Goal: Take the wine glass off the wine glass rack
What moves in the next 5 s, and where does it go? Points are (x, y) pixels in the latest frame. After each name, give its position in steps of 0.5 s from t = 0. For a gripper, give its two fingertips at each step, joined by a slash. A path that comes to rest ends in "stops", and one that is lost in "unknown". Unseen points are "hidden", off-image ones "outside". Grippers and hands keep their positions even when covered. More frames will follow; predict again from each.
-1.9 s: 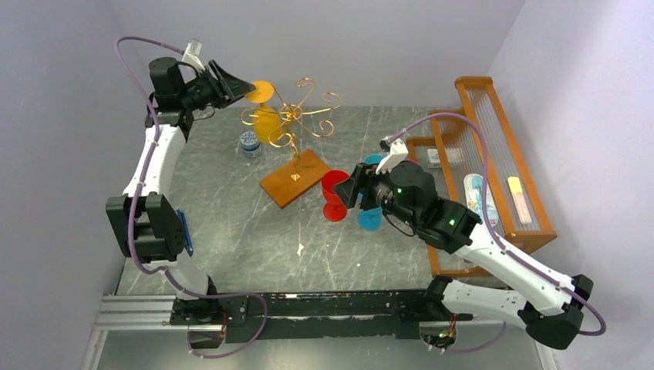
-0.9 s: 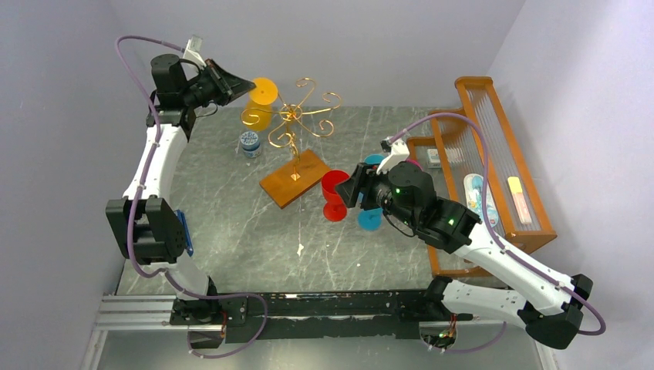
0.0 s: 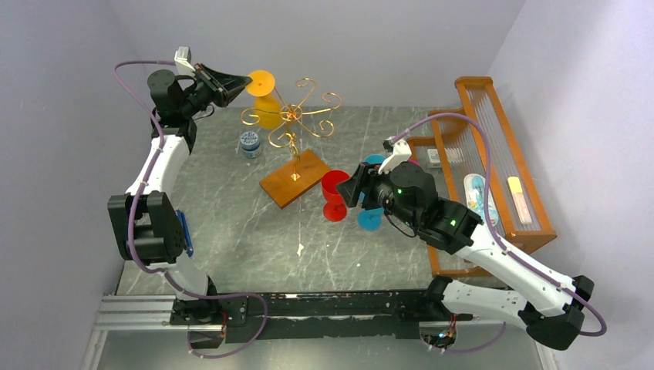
yellow plastic wine glass: (266, 103) (262, 101) (264, 96) (269, 96) (269, 100) (268, 105) (255, 106) (235, 110) (220, 126) (217, 164) (247, 185)
robot's left gripper: (252, 80)/(252, 80) (247, 78)/(247, 78) (248, 71)/(248, 71) (258, 71)/(258, 71) (260, 78)/(260, 78) (262, 82)/(262, 82) (245, 84)/(245, 84) (227, 88)/(227, 88) (211, 104)/(211, 104) (216, 144)/(217, 144) (264, 191)/(264, 191)
robot's right gripper: (338, 184)/(357, 182) (338, 184)/(357, 182) (338, 184)/(357, 182) (338, 184)/(357, 182) (340, 183)/(358, 181) (340, 184)/(358, 182) (338, 184)/(356, 183) (337, 184)/(356, 183) (340, 179)/(357, 178) (334, 178)/(349, 175) (313, 188)/(327, 183)

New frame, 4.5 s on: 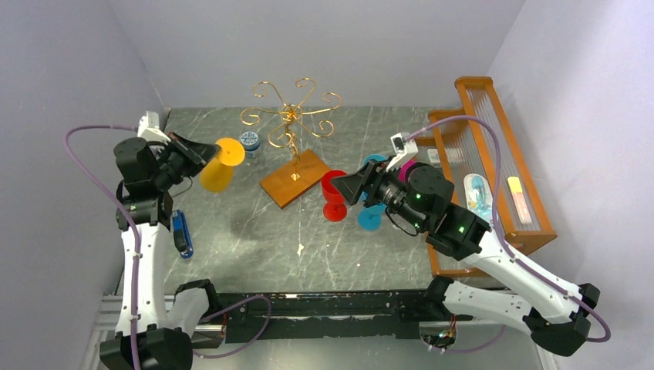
yellow plastic wine glass: (220, 167) (249, 187) (279, 207) (287, 212) (288, 212) (289, 213) (288, 211) (286, 212) (287, 203) (288, 205) (290, 208)
robot's left gripper: (218, 147)/(218, 147) (266, 192)/(266, 192) (278, 201)/(278, 201) (278, 202)/(279, 202) (280, 203)/(280, 203) (279, 206)/(281, 209) (279, 215)/(280, 220) (285, 221)/(285, 222) (285, 221)/(285, 221) (282, 226)/(282, 226) (280, 244)/(279, 245)
robot's right gripper: (333, 178)/(349, 175) (312, 188)/(325, 184) (294, 208)/(301, 207) (297, 207)/(299, 207) (294, 209)/(296, 208) (295, 209)/(295, 209) (295, 207)/(295, 207) (292, 207)/(292, 207) (292, 208)/(293, 208) (297, 200)/(304, 196) (320, 191)/(331, 185)

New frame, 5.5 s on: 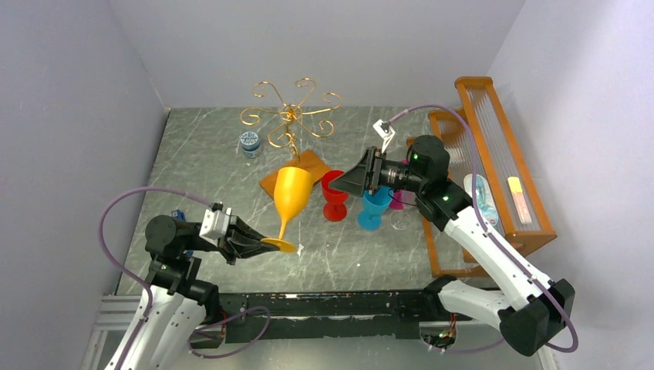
yellow plastic wine glass: (290, 203) (305, 216) (311, 222) (306, 221) (305, 220) (307, 219) (309, 217) (308, 217) (306, 223) (304, 229) (331, 228)
robot's left gripper: (279, 246)/(278, 247) (286, 259)/(286, 260) (287, 260)/(286, 261) (283, 260)/(282, 260) (282, 261)/(282, 261) (282, 258)/(282, 259) (283, 251)/(283, 252) (284, 242)/(282, 253) (282, 227)/(279, 255) (239, 188)/(263, 216) (202, 175)/(236, 182)
robot's right gripper: (329, 183)/(336, 180) (323, 184)/(328, 182) (322, 186)/(324, 185) (309, 204)/(310, 201) (308, 202)/(310, 200) (309, 201)/(309, 200) (310, 199)/(310, 199) (310, 199)/(310, 199) (312, 197)/(312, 197) (301, 218)/(301, 218) (326, 230)/(326, 230)

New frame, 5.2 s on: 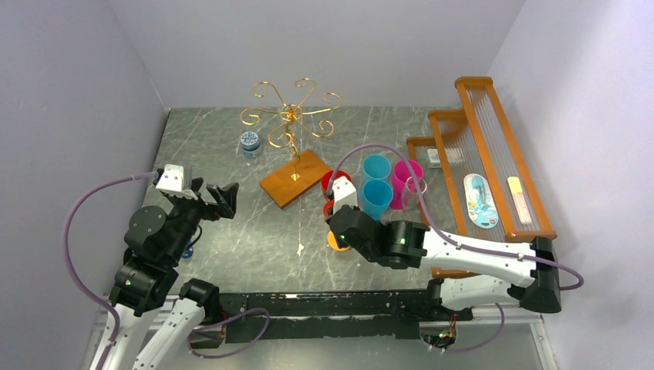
robot's left gripper: (202, 177)/(236, 182) (208, 179)/(241, 184) (208, 178)/(241, 183) (209, 177)/(242, 182) (204, 175)/(238, 179) (198, 153)/(234, 154) (163, 130)/(198, 122) (172, 137)/(206, 129) stops
robot's right gripper: (333, 222)/(333, 222) (337, 215)/(337, 215) (334, 216)/(337, 214) (331, 216)/(343, 211) (334, 194)/(356, 185) (380, 102)/(414, 106) (382, 108)/(415, 109) (388, 109)/(422, 113) (388, 114)/(422, 118) stops

